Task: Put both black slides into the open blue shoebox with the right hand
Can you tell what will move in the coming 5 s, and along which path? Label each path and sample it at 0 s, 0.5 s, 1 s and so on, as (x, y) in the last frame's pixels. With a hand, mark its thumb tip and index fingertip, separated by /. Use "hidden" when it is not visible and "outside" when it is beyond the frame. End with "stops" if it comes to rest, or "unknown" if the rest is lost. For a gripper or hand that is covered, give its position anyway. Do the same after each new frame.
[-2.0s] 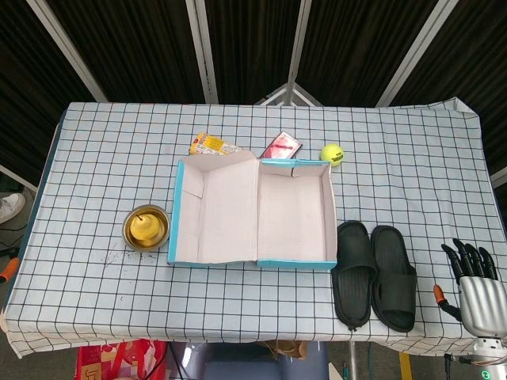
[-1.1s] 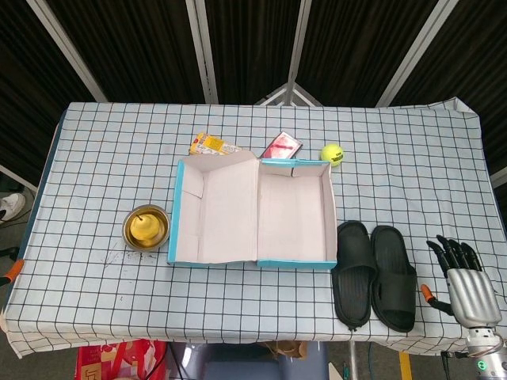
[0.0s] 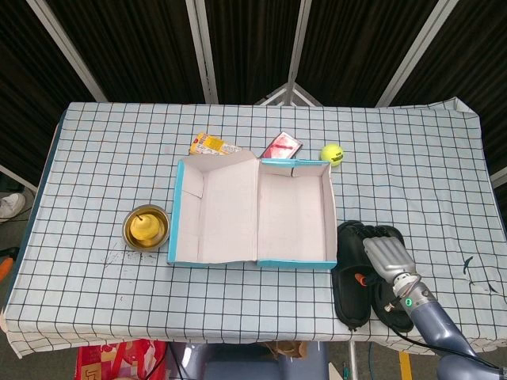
black slide sandal: (353, 275) (353, 275) (353, 275) (352, 275) (353, 274) (357, 271) (368, 258) (376, 232) (335, 212) (284, 196) (284, 192)
right robot hand: (356, 275)/(349, 227) (351, 269)/(345, 230) (352, 269)/(348, 232) (351, 267)/(348, 235) (349, 265)/(349, 236) (353, 261)/(354, 234) (365, 249)/(365, 221) (373, 226)/(372, 195) (335, 204)/(336, 175) (289, 188)/(290, 161) (288, 188)/(287, 166)
left robot hand: (11, 259)/(17, 250) (13, 259)/(17, 250) (14, 258)/(18, 250) (14, 257)/(18, 250) (14, 257)/(18, 250) (13, 256)/(18, 250) (10, 256)/(18, 250) (8, 256)/(18, 250) (5, 256)/(18, 250) (1, 256)/(17, 250) (0, 256)/(17, 250)

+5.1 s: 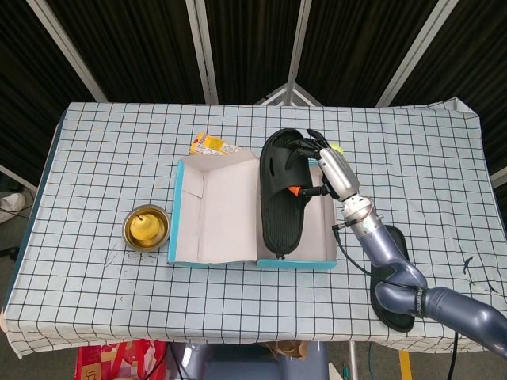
black slide sandal: (284, 191) (288, 196) (287, 200) (285, 209) (288, 215) (292, 222) (291, 222) (288, 223) (290, 226) (289, 229) (289, 230)
blue shoebox: (253, 211) (253, 211) (253, 212) (254, 213) (255, 217) (258, 227) (257, 228) stops
right robot hand: (288, 188)/(287, 167) (292, 193)/(290, 174) (290, 198)/(287, 180) (287, 208)/(283, 190) (289, 214)/(285, 196) (287, 222)/(282, 202) (282, 223)/(279, 203) (276, 223)/(275, 203) (281, 224)/(280, 205) (282, 225)/(281, 203) (285, 223)/(280, 194)
left robot hand: (0, 256)/(17, 250) (4, 253)/(17, 250) (7, 252)/(17, 250) (9, 252)/(17, 250) (10, 252)/(17, 250) (10, 251)/(17, 250) (9, 251)/(17, 250) (11, 250)/(17, 250) stops

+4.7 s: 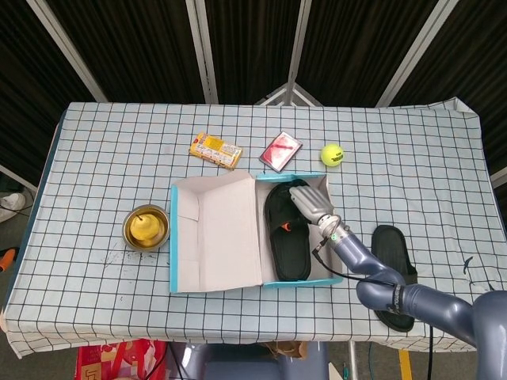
right robot hand: (281, 226)/(280, 202) (287, 221)/(280, 189) (292, 212)/(287, 171) (318, 201)/(319, 151) (383, 232)/(388, 178) (399, 284)/(402, 232) (395, 304)/(398, 254) (396, 314)/(400, 265) (396, 315)/(399, 269) (397, 314)/(398, 273) (394, 312)/(395, 275)
left robot hand: (13, 250)/(17, 249) (15, 250)/(17, 249) (16, 250)/(16, 249) (16, 249)/(11, 250) (14, 247)/(5, 251) (16, 252)/(13, 249) stops

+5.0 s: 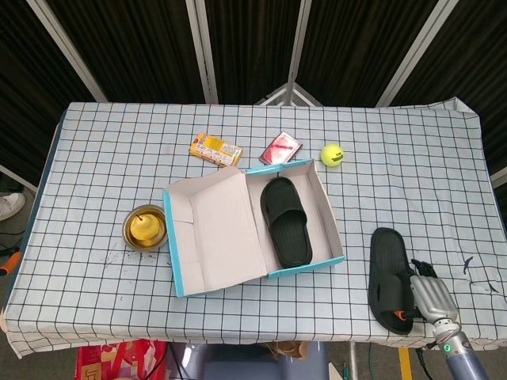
black slide sandal: (391, 281) (403, 252) (397, 199) (325, 203) (300, 208) (297, 212) (300, 216) (302, 218) (302, 217) (301, 214) (300, 213)
right robot hand: (394, 312)/(395, 275) (408, 285)/(409, 246) (402, 235)/(403, 193) (338, 236)/(332, 193) (312, 239)/(306, 198) (307, 242)/(301, 202) (309, 245)/(304, 206) (310, 246)/(305, 208) (310, 244)/(306, 207) (310, 240)/(307, 205) (311, 239)/(309, 204)

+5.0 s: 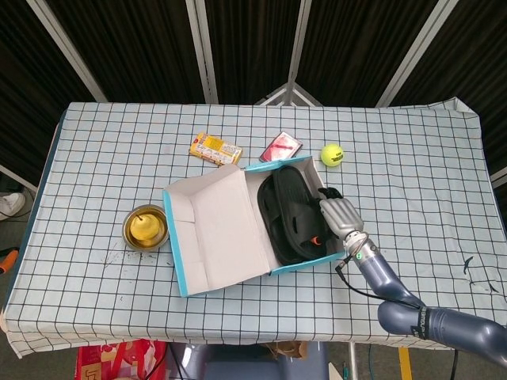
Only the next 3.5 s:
right robot hand: (311, 239)/(309, 204) (313, 241)/(310, 208) (311, 241)/(306, 206) (312, 242)/(303, 204) (314, 243)/(301, 202) (318, 244)/(306, 199) (341, 255)/(337, 208) (368, 268)/(372, 220)

